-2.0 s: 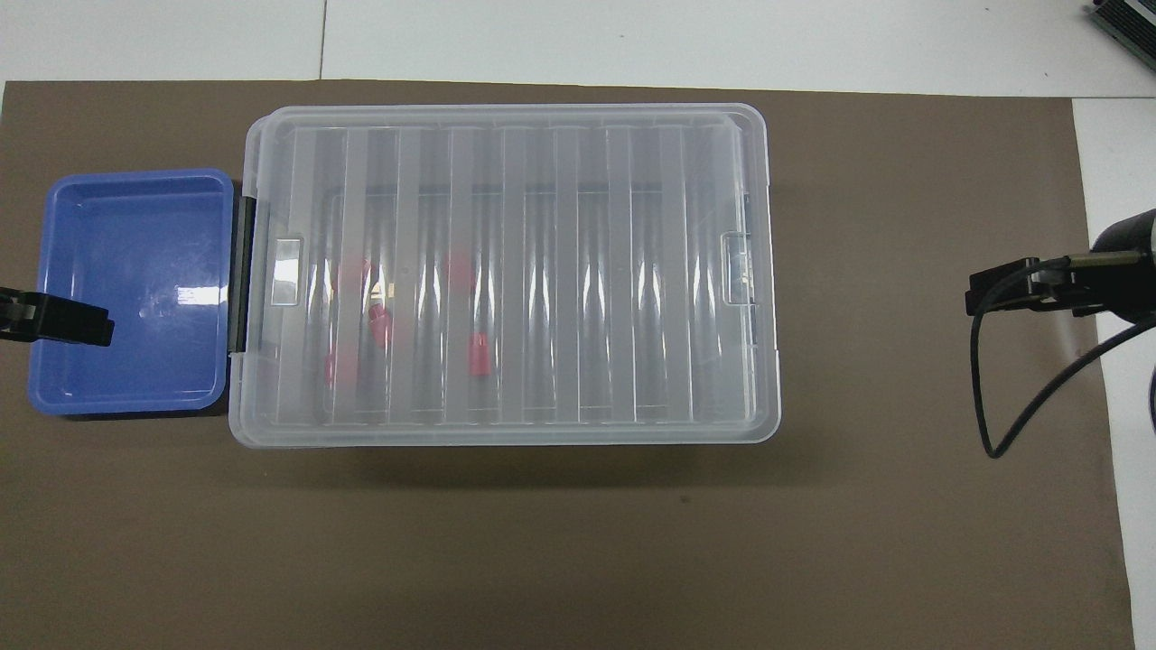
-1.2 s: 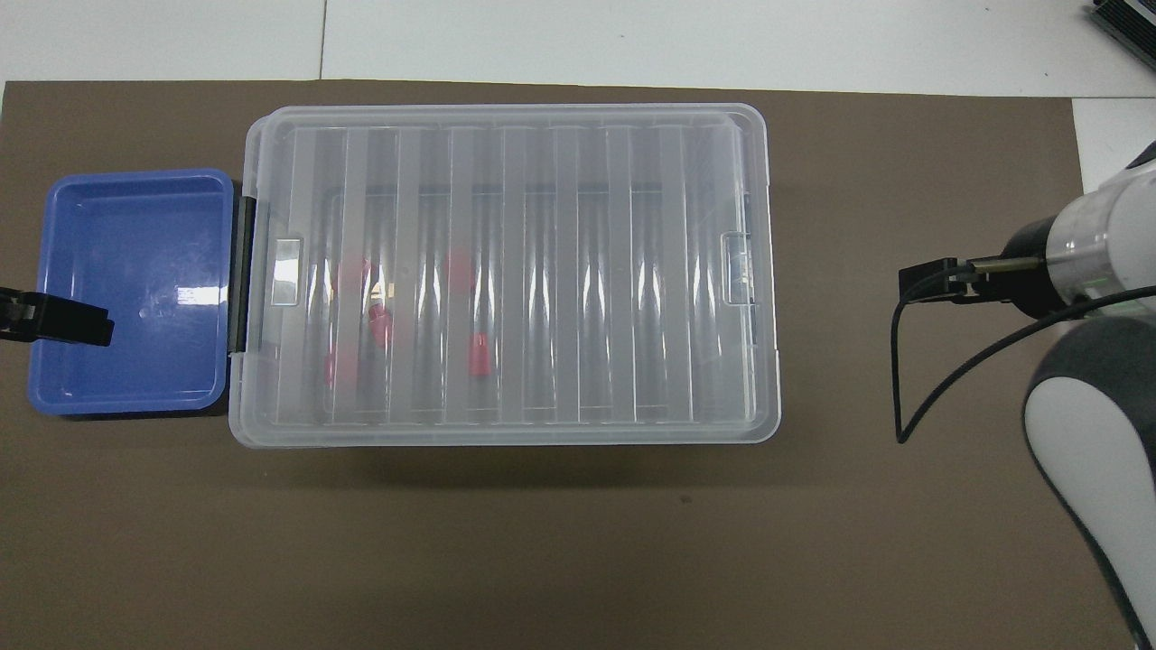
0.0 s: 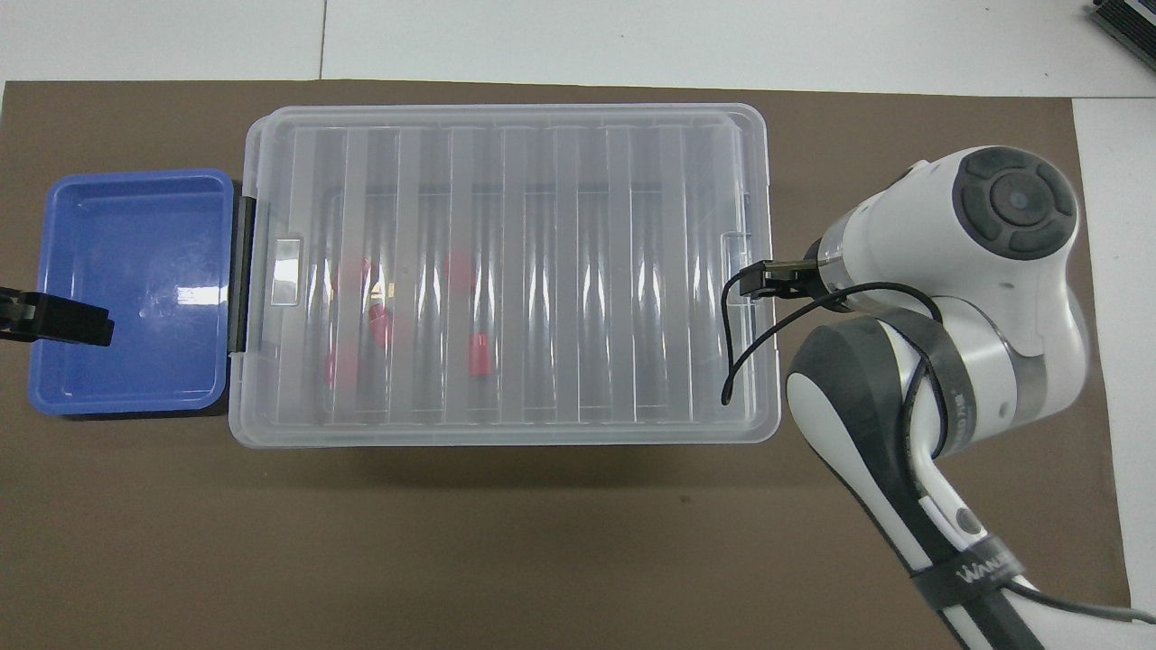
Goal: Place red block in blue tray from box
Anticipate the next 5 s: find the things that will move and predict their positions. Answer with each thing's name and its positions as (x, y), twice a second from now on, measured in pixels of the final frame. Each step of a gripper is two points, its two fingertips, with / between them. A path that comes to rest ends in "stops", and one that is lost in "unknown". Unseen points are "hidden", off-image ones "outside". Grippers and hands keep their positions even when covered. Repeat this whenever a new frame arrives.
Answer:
clear plastic box lid: (509, 274) (509, 274) (555, 274) (625, 274) (666, 274) (696, 274) stops
red block: (385, 325) (385, 325) (385, 325) (385, 325) (385, 325) (385, 325) (385, 325) (386, 325) (391, 327) (387, 325) (333, 317)
robot's left gripper: (97, 331)/outside (98, 331)/outside (108, 332)/outside (140, 305)/(35, 325) (293, 272)/(211, 307) (354, 279)/(290, 312) (416, 295)/(360, 329) (414, 295)/(359, 328) (416, 307)/(361, 338) (397, 317)/(375, 327) (360, 300)/(336, 310)
robot's right gripper: (835, 290)/(759, 290) (836, 300)/(760, 299) (869, 296)/(794, 297) (942, 286)/(870, 300) (976, 280)/(907, 302) (1002, 275)/(937, 307) (999, 275)/(929, 302) (950, 299)/(862, 298) (1004, 292)/(905, 284) (1025, 298)/(927, 286) (1032, 298)/(934, 286)

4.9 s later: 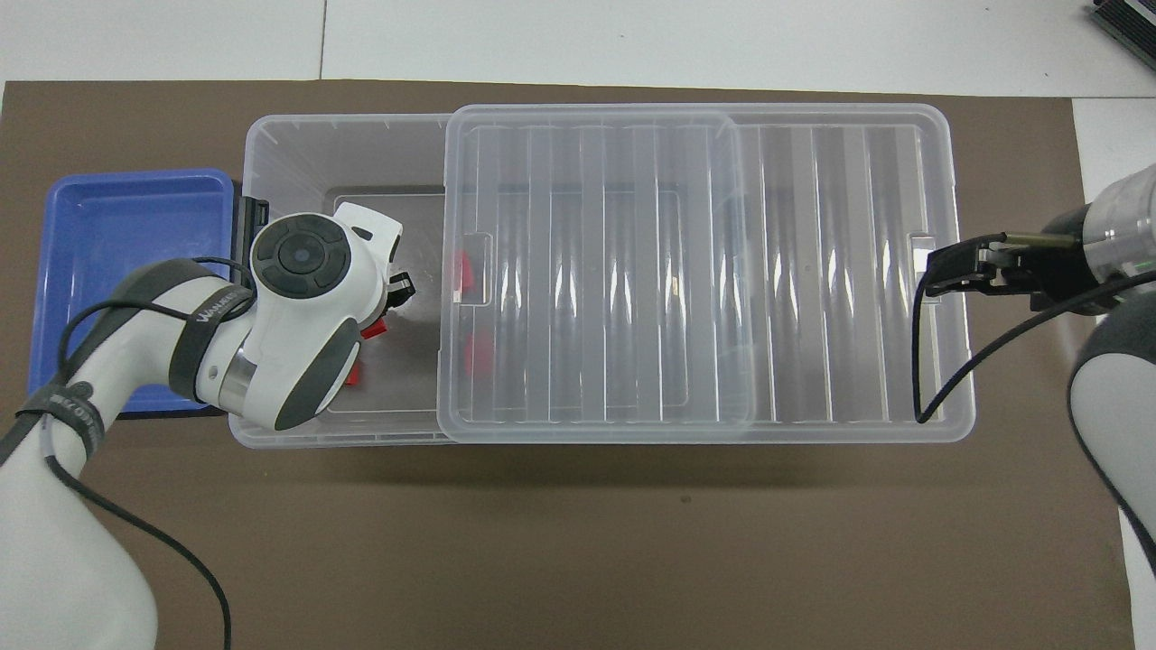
clear plastic box lid: (703, 274) (703, 274) (703, 274) (703, 274) (697, 274) (641, 274) (587, 274) (548, 274) (518, 274) (507, 274) (506, 274)
red block: (370, 320) (211, 310) hidden (16, 300) (106, 298) (136, 312) stops
robot's left gripper: (378, 307)/(355, 317) (256, 292)/(224, 300) (36, 303)/outside (27, 299)/outside (125, 295)/(99, 294) (149, 311)/(126, 308) (154, 310)/(125, 307) (152, 309)/(90, 302) (73, 295)/outside (66, 284)/outside (85, 297)/outside
robot's right gripper: (1032, 298)/(934, 286) (1034, 288)/(943, 275) (1017, 288)/(1004, 285) (1002, 284)/(1001, 284) (958, 279)/(958, 278) (904, 279)/(903, 279) (851, 285)/(851, 285) (801, 287)/(800, 287) (784, 290)/(783, 290) (776, 290)/(775, 290) (800, 287)/(794, 288)

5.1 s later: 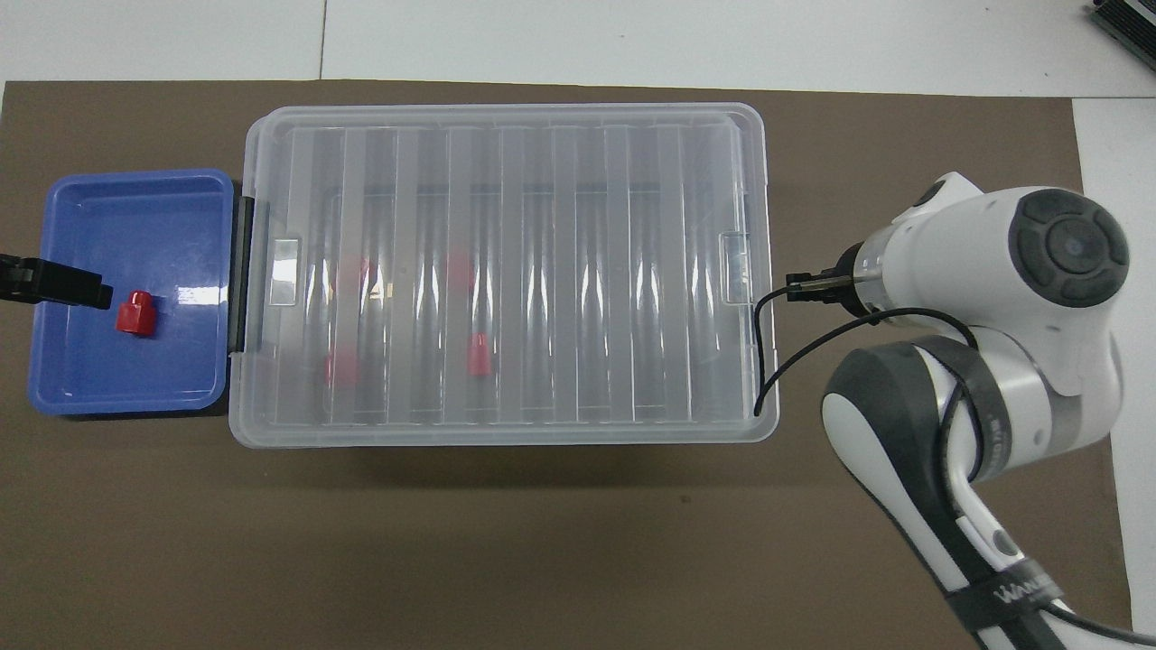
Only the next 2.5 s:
robot's left gripper: (99, 295)/(5, 287) (197, 280)/(103, 282) (170, 285)/(74, 282) (121, 310)/(13, 306) (108, 321)/outside (95, 326)/outside
robot's right gripper: (826, 289)/(810, 290) (965, 306)/(886, 300) (1042, 284)/(945, 276) (1063, 292)/(961, 283) (1060, 304)/(958, 298) (1061, 309)/(959, 307)

